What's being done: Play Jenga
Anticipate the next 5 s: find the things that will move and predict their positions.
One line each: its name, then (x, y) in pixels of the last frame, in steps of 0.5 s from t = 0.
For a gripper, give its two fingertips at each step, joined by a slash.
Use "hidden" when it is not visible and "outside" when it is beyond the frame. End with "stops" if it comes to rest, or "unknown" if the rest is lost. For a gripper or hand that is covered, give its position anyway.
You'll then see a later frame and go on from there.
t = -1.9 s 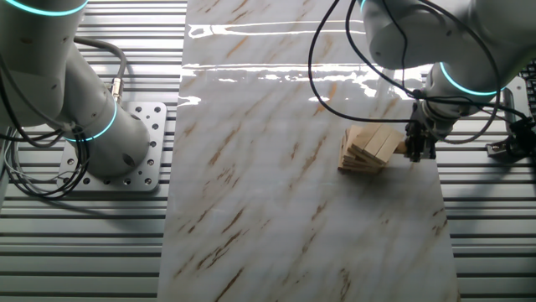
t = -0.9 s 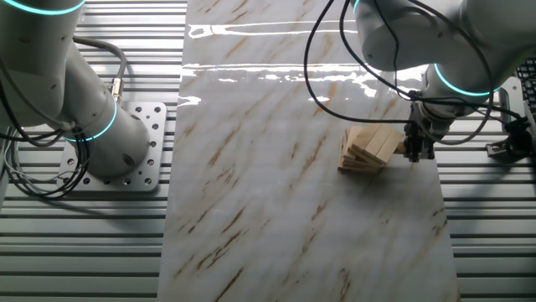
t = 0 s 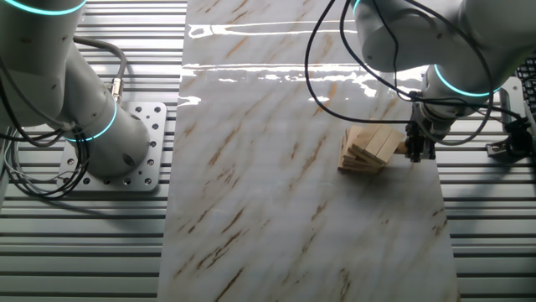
wooden Jenga block: (389, 147) (391, 147) (392, 147) (393, 147) (394, 147) (395, 147) (396, 147) (397, 147) (398, 147) (400, 147) (403, 147)
gripper: (409, 148)/(410, 156) (410, 147)/(411, 156) (411, 147)/(412, 156) (412, 147)/(412, 156) (413, 147)/(413, 156) (414, 147)/(415, 156) (415, 147)/(415, 156) (417, 147)/(417, 155) (417, 147)/(417, 156) (419, 147)/(419, 156) (421, 148)/(422, 156)

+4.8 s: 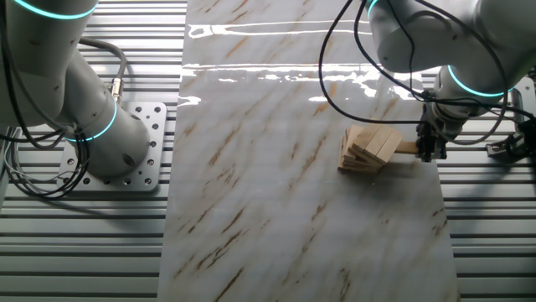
wooden Jenga block: (401, 148) (407, 146) (410, 145) (414, 145) (415, 144) (414, 146) (411, 148) stops
gripper: (420, 148)/(420, 156) (426, 147)/(426, 155) (431, 146)/(431, 154) (432, 145)/(433, 154) (432, 145)/(432, 154) (432, 145)/(433, 154) (432, 142)/(433, 156) (432, 141)/(434, 156) (436, 137)/(438, 152) stops

